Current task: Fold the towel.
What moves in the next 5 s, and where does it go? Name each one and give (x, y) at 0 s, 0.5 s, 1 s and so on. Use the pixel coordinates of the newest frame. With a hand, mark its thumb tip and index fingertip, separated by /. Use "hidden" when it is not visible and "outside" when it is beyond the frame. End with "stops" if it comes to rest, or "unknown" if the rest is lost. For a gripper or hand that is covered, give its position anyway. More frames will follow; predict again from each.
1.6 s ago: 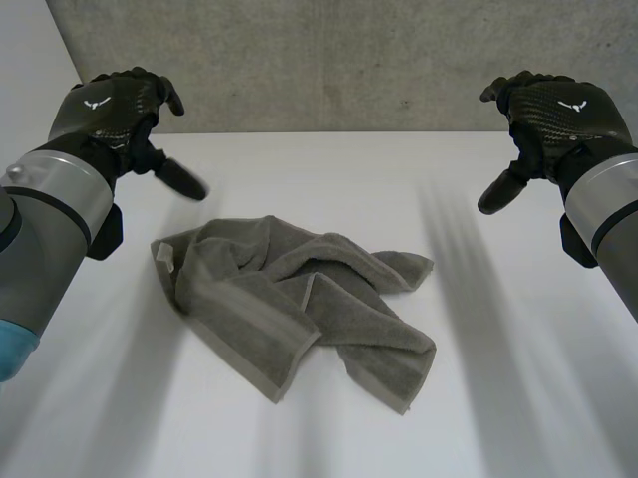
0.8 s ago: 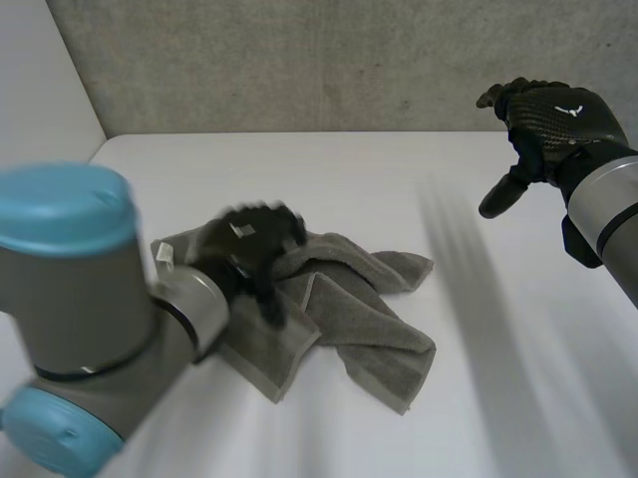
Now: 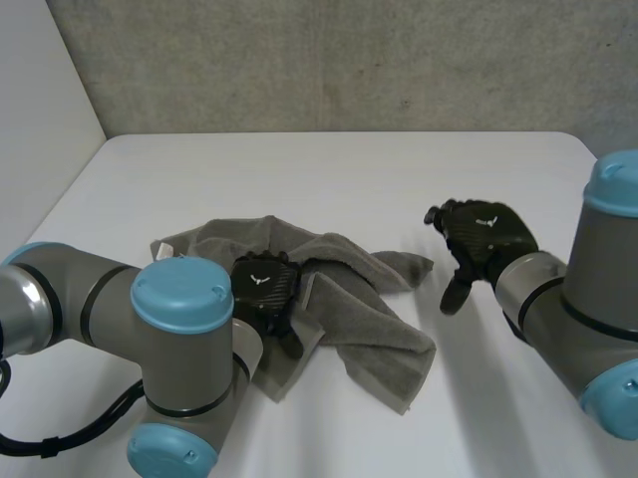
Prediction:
grey towel: (292, 297) (292, 297) (292, 297) (296, 291) (314, 261) (327, 239) (317, 247) (306, 256) (302, 259) stops
left hand: (297, 354)/(297, 278) (298, 357)/(303, 283) (299, 360)/(308, 288) (288, 345)/(300, 278) (225, 257)/(236, 206) (177, 194)/(187, 157) (185, 233)/(198, 195) (192, 272)/(210, 233) (212, 305)/(233, 264) (222, 313)/(243, 273) (219, 306)/(238, 270)
right hand: (448, 310)/(427, 222) (439, 332)/(417, 253) (430, 354)/(408, 284) (428, 353)/(406, 293) (456, 261)/(429, 215) (475, 198)/(445, 162) (461, 249)/(426, 212) (448, 301)/(408, 261) (440, 329)/(397, 287) (437, 336)/(393, 294) (436, 341)/(392, 299)

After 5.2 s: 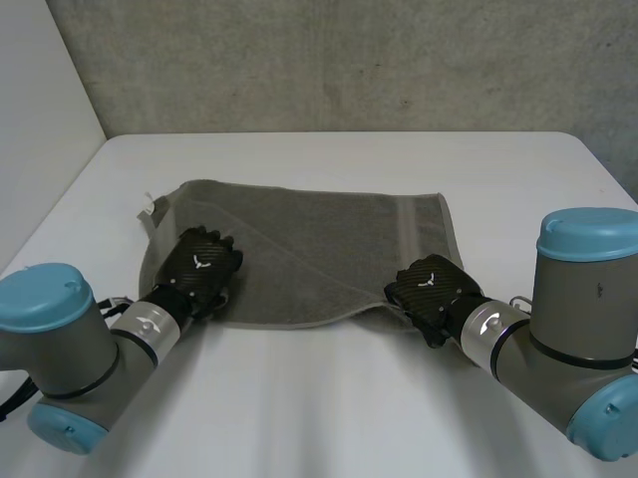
grey towel: (302, 259) (302, 259) (311, 219) (312, 198) (309, 156) (314, 134) (309, 229) (319, 227) (324, 219) (324, 267) (318, 268)
left hand: (218, 304)/(236, 269) (203, 306)/(218, 271) (153, 238)/(169, 198) (115, 165)/(131, 126) (119, 161)/(132, 127) (124, 106)/(141, 76) (183, 255)/(197, 223) (164, 276)/(179, 242) (132, 250)/(137, 222) (110, 237)/(116, 204) (115, 263)/(124, 232)
right hand: (436, 343)/(392, 301) (438, 343)/(394, 301) (484, 257)/(449, 218) (518, 145)/(493, 114) (507, 118)/(483, 93) (478, 78)/(460, 52) (491, 252)/(468, 228) (531, 258)/(509, 236) (553, 234)/(532, 210) (612, 205)/(586, 174) (534, 310)/(500, 263)

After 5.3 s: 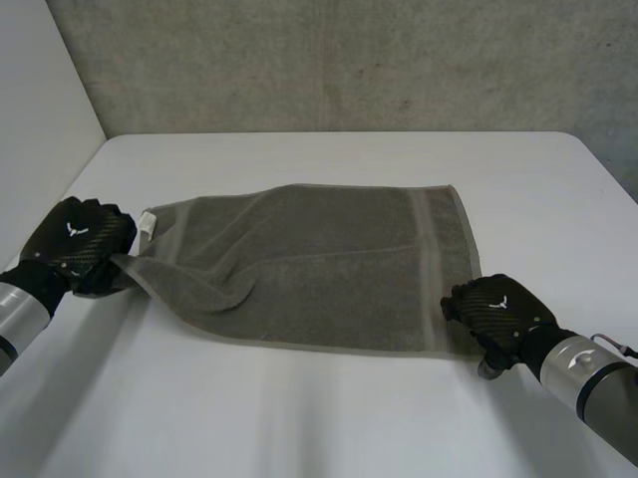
grey towel: (314, 269) (314, 269) (314, 269) (314, 269) (314, 266) (327, 258) (341, 270) (349, 262) (349, 254) stops
left hand: (119, 279)/(130, 249) (120, 278)/(135, 252) (122, 279)/(137, 253) (125, 279)/(139, 255) (128, 279)/(141, 256) (126, 273)/(136, 254) (142, 265)/(153, 247) (173, 223)/(181, 208) (187, 217)/(198, 194) (185, 210)/(199, 166) (182, 213)/(197, 161)
right hand: (486, 372)/(448, 317) (492, 365)/(455, 310) (491, 363)/(457, 305) (494, 351)/(460, 298) (502, 337)/(468, 294) (561, 297)/(528, 255) (590, 269)/(553, 233) (541, 234)/(520, 204) (512, 234)/(498, 197) (521, 228)/(510, 171) (529, 226)/(517, 159)

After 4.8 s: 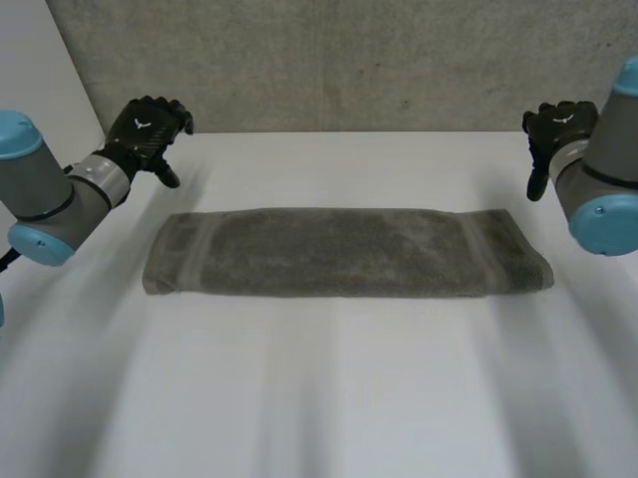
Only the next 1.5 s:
grey towel: (348, 253) (348, 253) (391, 255) (434, 257)
left hand: (175, 184)/(190, 133) (193, 255)/(207, 202) (198, 281)/(212, 224) (197, 278)/(209, 218)
right hand: (534, 196)/(526, 129) (522, 270)/(504, 203) (576, 265)/(555, 213) (635, 230)/(615, 193)

